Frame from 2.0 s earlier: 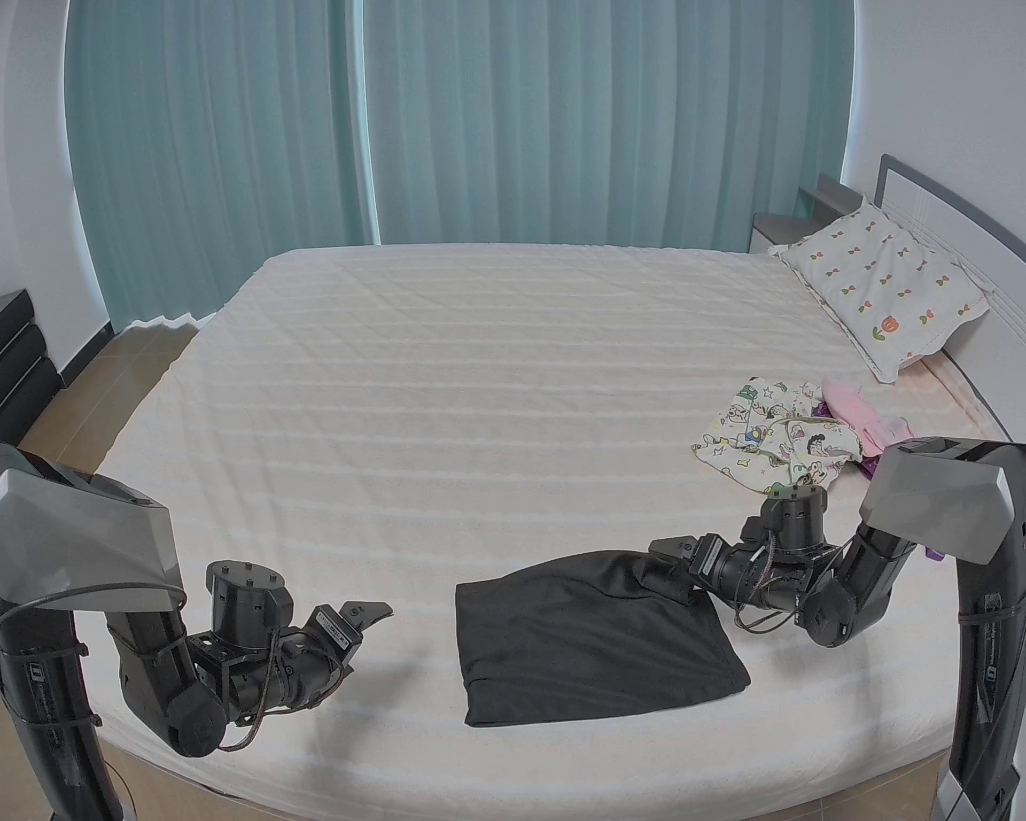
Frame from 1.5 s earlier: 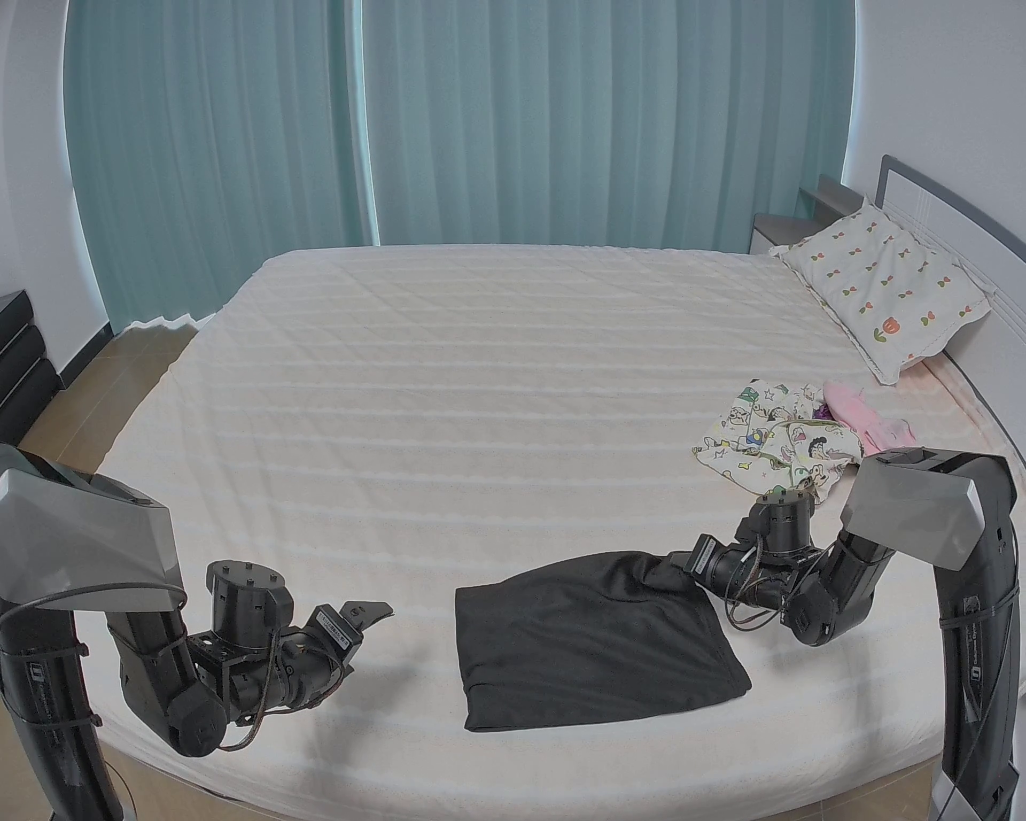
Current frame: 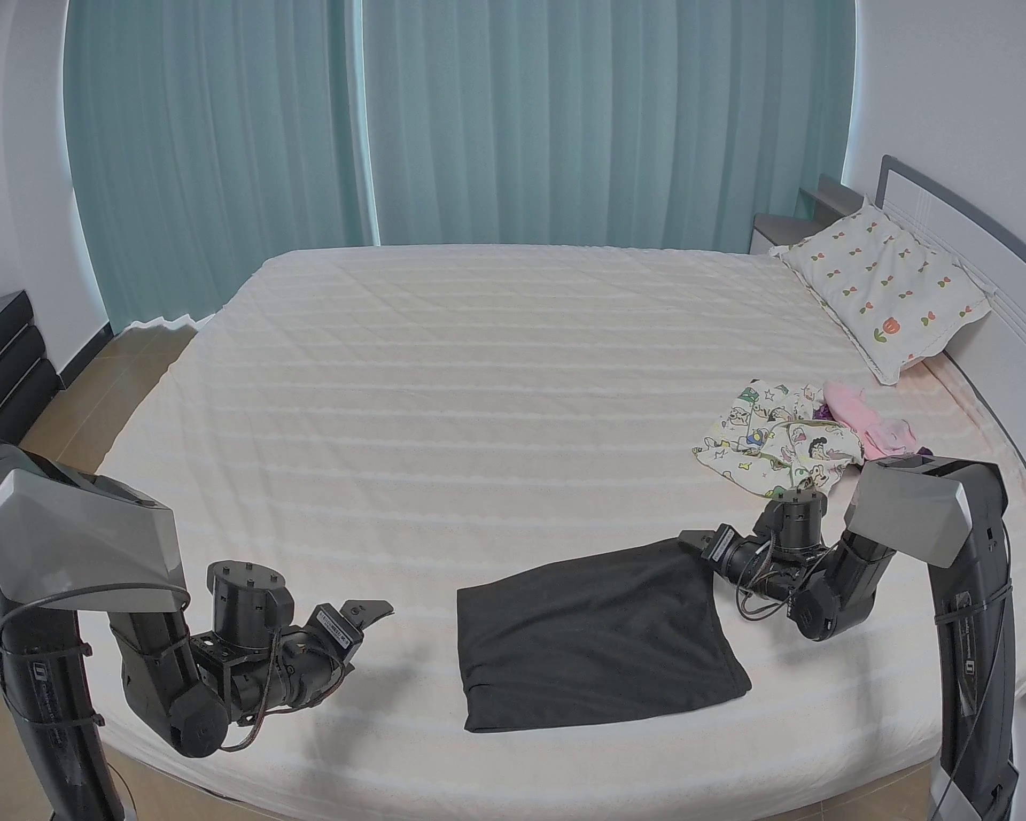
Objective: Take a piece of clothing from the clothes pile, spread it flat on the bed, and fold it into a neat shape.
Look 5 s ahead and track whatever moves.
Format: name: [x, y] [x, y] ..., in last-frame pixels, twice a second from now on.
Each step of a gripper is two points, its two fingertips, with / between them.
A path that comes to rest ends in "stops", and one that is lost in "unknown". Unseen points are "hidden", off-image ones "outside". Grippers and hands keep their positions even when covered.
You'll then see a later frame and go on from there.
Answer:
black folded garment: [600, 640] [604, 638] [604, 638] [603, 625] [593, 580] [592, 576] [597, 579] [598, 584] [601, 601] [604, 619] [606, 626]
robot's left gripper: [350, 664]/[388, 608] [349, 665]/[388, 609] [349, 665]/[388, 610] [350, 667]/[389, 612] [351, 668]/[391, 613] [351, 668]/[391, 613] [351, 668]/[391, 613] [351, 668]/[391, 613] [348, 666]/[388, 611] [351, 667]/[392, 612] [366, 654]/[414, 607]
robot's right gripper: [686, 535]/[710, 557] [704, 543]/[706, 545] [694, 525]/[731, 561] [708, 586]/[749, 614] [702, 619]/[744, 637] [714, 609]/[725, 615] [732, 632]/[735, 633] [720, 615]/[761, 631] [751, 549]/[780, 582] [753, 543]/[780, 578] [770, 497]/[791, 539]

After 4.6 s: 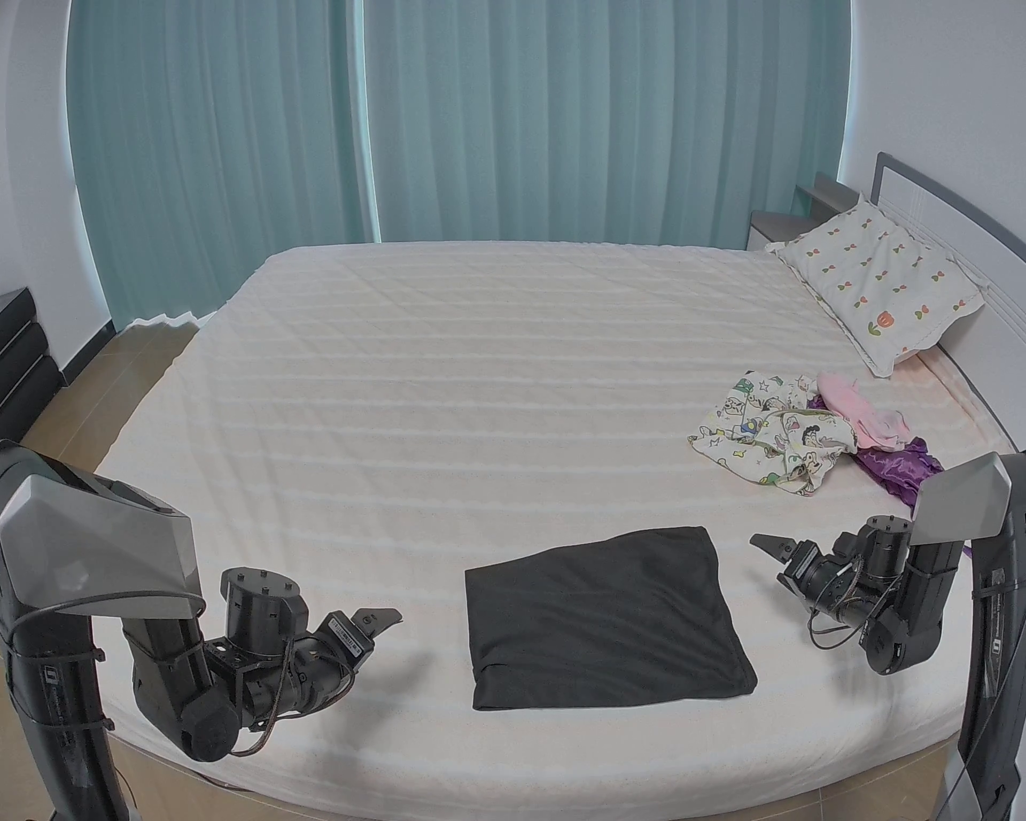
black folded garment: [604, 622] [606, 627] [604, 629] [558, 634] [540, 639] [540, 641] [540, 641] [532, 642] [519, 644] [510, 646] [505, 650]
robot's left gripper: [353, 667]/[396, 616] [371, 647]/[419, 601] [387, 639]/[434, 593] [390, 640]/[440, 598] [377, 644]/[433, 612] [383, 649]/[446, 626] [410, 648]/[441, 637] [402, 634]/[407, 632] [382, 635]/[386, 632] [372, 630]/[376, 628] [370, 631]/[374, 628]
robot's right gripper: [756, 538]/[781, 575] [774, 495]/[795, 537] [800, 528]/[816, 577] [791, 544]/[808, 592] [786, 557]/[808, 601] stops

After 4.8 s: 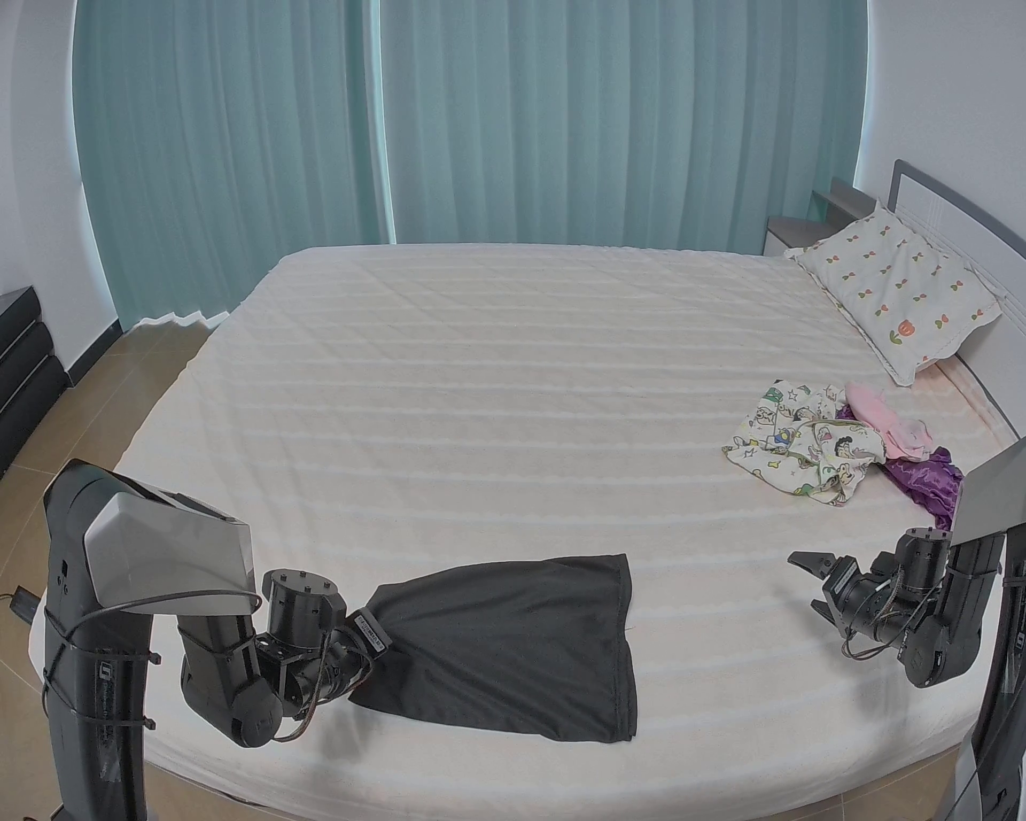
robot's left gripper: [371, 631]/[375, 628] [370, 632]/[374, 629] [350, 649]/[394, 618] [350, 692]/[411, 666] [357, 713]/[396, 706] [357, 734]/[361, 734] [350, 737]/[362, 737] [304, 692]/[374, 682] [235, 575]/[298, 548] [111, 569]/[173, 551] [28, 611]/[84, 617]
robot's right gripper: [794, 556]/[815, 601] [793, 558]/[814, 602] [793, 558]/[814, 602] [791, 561]/[813, 605] [791, 561]/[813, 605] [792, 560]/[814, 604] [791, 562]/[814, 605] [799, 543]/[821, 586] [848, 457]/[872, 493] [923, 502]/[947, 518] [913, 702]/[951, 658]

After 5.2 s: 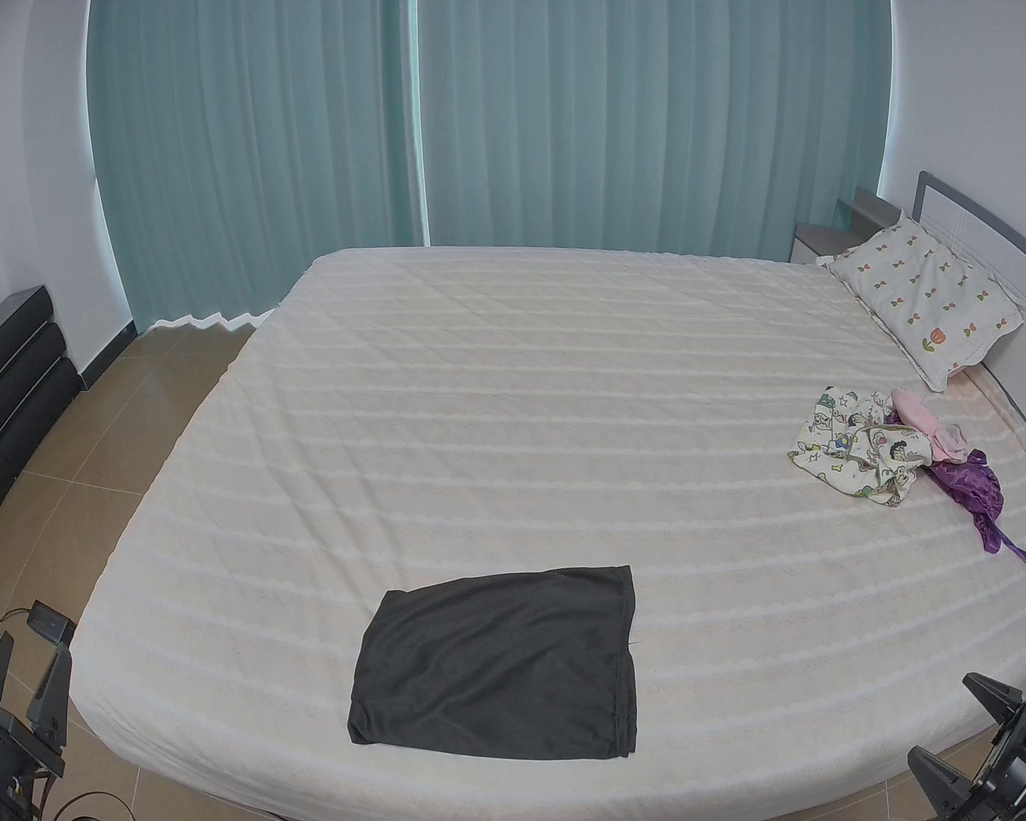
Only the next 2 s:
robot's left gripper: [10, 635]/[65, 648] outside/[49, 651] outside/[62, 674] [46, 683]/[115, 717] [49, 684]/[121, 723]
robot's right gripper: [916, 744]/[967, 676] [958, 698]/[1014, 662] [957, 699]/[1013, 664] [961, 695]/[1016, 659] [964, 691]/[1019, 654]

